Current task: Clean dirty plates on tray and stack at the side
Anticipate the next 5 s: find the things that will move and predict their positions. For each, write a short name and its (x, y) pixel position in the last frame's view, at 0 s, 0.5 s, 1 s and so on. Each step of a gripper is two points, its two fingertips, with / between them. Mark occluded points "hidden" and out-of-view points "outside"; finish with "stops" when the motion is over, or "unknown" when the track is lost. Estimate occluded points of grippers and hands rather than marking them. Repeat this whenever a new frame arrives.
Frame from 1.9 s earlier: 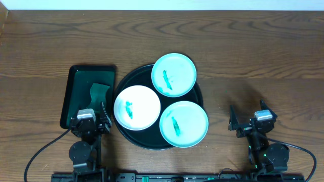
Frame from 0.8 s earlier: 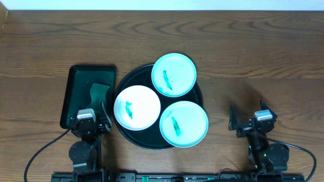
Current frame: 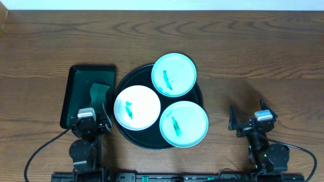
robot's left gripper: (80, 106)/(100, 103) (76, 86)/(97, 84) (81, 74)/(102, 73) (80, 80)/(100, 77) (74, 91)/(93, 85) (74, 91)/(93, 85) (63, 100)/(82, 92) (70, 99)/(88, 93) (86, 98)/(99, 96) (94, 98)/(105, 97) (97, 98)/(98, 98)
robot's right gripper: (231, 106)/(258, 100) (227, 85)/(254, 77) (217, 58)/(240, 54) (175, 78)/(194, 75) (155, 97)/(164, 95) (156, 103)/(163, 102) (157, 102)/(157, 102) stops

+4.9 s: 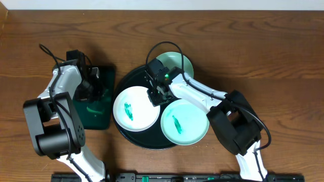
green sponge: (97, 100) (93, 99) (106, 101) (130, 107) (143, 109) (127, 113) (142, 110) (144, 111) (133, 115) (136, 109) (135, 114)
robot's left gripper: (98, 98)/(99, 98) (89, 95)/(91, 94) (103, 95)/(105, 94) (130, 109)/(131, 108) (146, 106)/(147, 106) (121, 111)/(122, 111) (143, 106)/(145, 106) (147, 110)/(148, 110) (123, 113)/(124, 112) (143, 104)/(144, 104) (142, 114)/(143, 114)

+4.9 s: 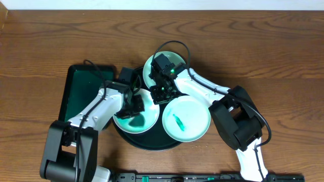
white plate: (136, 111) (135, 109) (135, 109) (136, 108) (141, 99) (146, 91) (148, 84) (142, 80) (140, 81) (161, 75) (205, 67)
green sponge: (136, 114) (131, 112) (134, 108) (137, 103) (113, 93) (89, 82) (71, 75) (71, 75) (71, 74) (83, 72) (96, 69)
robot's left gripper: (136, 113)/(137, 112) (132, 102)/(133, 102) (138, 113)/(139, 113) (125, 107)/(126, 107) (114, 84)/(115, 84) (62, 69)/(64, 68) (63, 68)/(64, 68) (63, 69)/(64, 68) (62, 67)/(64, 66) (80, 64)/(81, 63) (90, 62)/(92, 61)
robot's right gripper: (155, 102)/(155, 102) (155, 102)/(155, 102) (155, 101)/(155, 101) (155, 102)/(155, 102) (156, 102)/(156, 102) (162, 82)/(162, 82) (160, 73)/(160, 73) (151, 82)/(151, 82) (148, 59)/(148, 59) (163, 76)/(163, 76) (248, 54)/(248, 54)

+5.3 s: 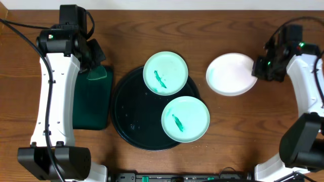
white plate: (231, 74) (228, 82) (227, 85) stops
mint green plate: (185, 119) (185, 119) (185, 119) (176, 119) (161, 118) (146, 118) (142, 118) (140, 119) (141, 116) (142, 113) (142, 111)
green sponge: (96, 69) (96, 70) (97, 74) (98, 77) (98, 77) (98, 77) (105, 85) (114, 95) (123, 102) (132, 108) (138, 113)
robot's left gripper: (90, 62)/(92, 61) (90, 62)/(92, 61) (91, 65)/(93, 65) (93, 70)/(94, 70) (93, 71)/(94, 70) (93, 71)/(94, 70) (98, 78)/(99, 77) (110, 89)/(111, 88) (111, 85)/(112, 85) (118, 95)/(119, 95) (139, 111)/(140, 111)
robot's right gripper: (255, 75)/(255, 75) (249, 85)/(249, 85) (218, 82)/(227, 83) (202, 114)/(210, 113) (195, 108)/(195, 108) (162, 110)/(163, 109) (161, 111)/(167, 109) (161, 109)/(162, 109) (158, 107)/(160, 107) (164, 105)/(164, 105) (163, 106)/(163, 106)

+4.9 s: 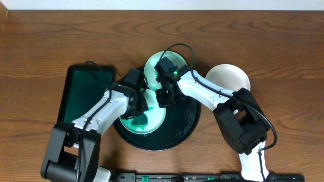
green sponge: (139, 114) (131, 110) (140, 111) (149, 112) (149, 115) (134, 111) (140, 106) (148, 110) (132, 102) (120, 97) (113, 98)
robot's left gripper: (138, 112)/(139, 111) (126, 108)/(128, 108) (150, 109)/(151, 109) (151, 108)/(152, 108) (139, 112)/(140, 111) (128, 110)/(129, 109) (137, 104)/(138, 104) (149, 107)/(150, 107) (124, 112)/(125, 112) (95, 89)/(97, 88) (97, 93)/(98, 92)
robot's right gripper: (163, 106)/(163, 106) (163, 106)/(163, 106) (163, 106)/(163, 106) (164, 105)/(164, 105) (163, 105)/(163, 105) (161, 105)/(161, 105) (162, 105)/(162, 105) (162, 105)/(162, 105) (162, 105)/(162, 105) (162, 106)/(162, 106) (176, 75)/(176, 75)

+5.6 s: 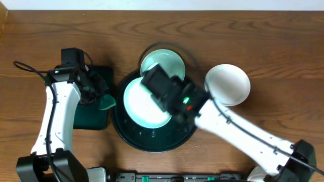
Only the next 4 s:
mint green plate: (148, 103) (218, 77) (229, 82) stops
mint green plate: (163, 71) (163, 71) (163, 71) (163, 71) (159, 79) (153, 94) (155, 103) stops
green sponge: (105, 99) (105, 100) (105, 100) (105, 98) (105, 98) (106, 98) (109, 98) (126, 101) (143, 105)
robot's left gripper: (100, 93)/(101, 93) (100, 95)/(101, 94) (100, 95)/(101, 95) (100, 93)/(101, 93) (100, 93)/(101, 92) (100, 92)/(101, 91) (104, 92)/(106, 92) (138, 96)/(139, 96) (154, 109)/(156, 109)
robot's right gripper: (166, 87)/(166, 87) (257, 70)/(257, 70) (248, 86)/(257, 88) (183, 58)/(193, 53) (177, 60)/(177, 60) (175, 96)/(179, 95) (176, 102)/(180, 101) (176, 100)/(176, 100) (176, 100)/(176, 100)

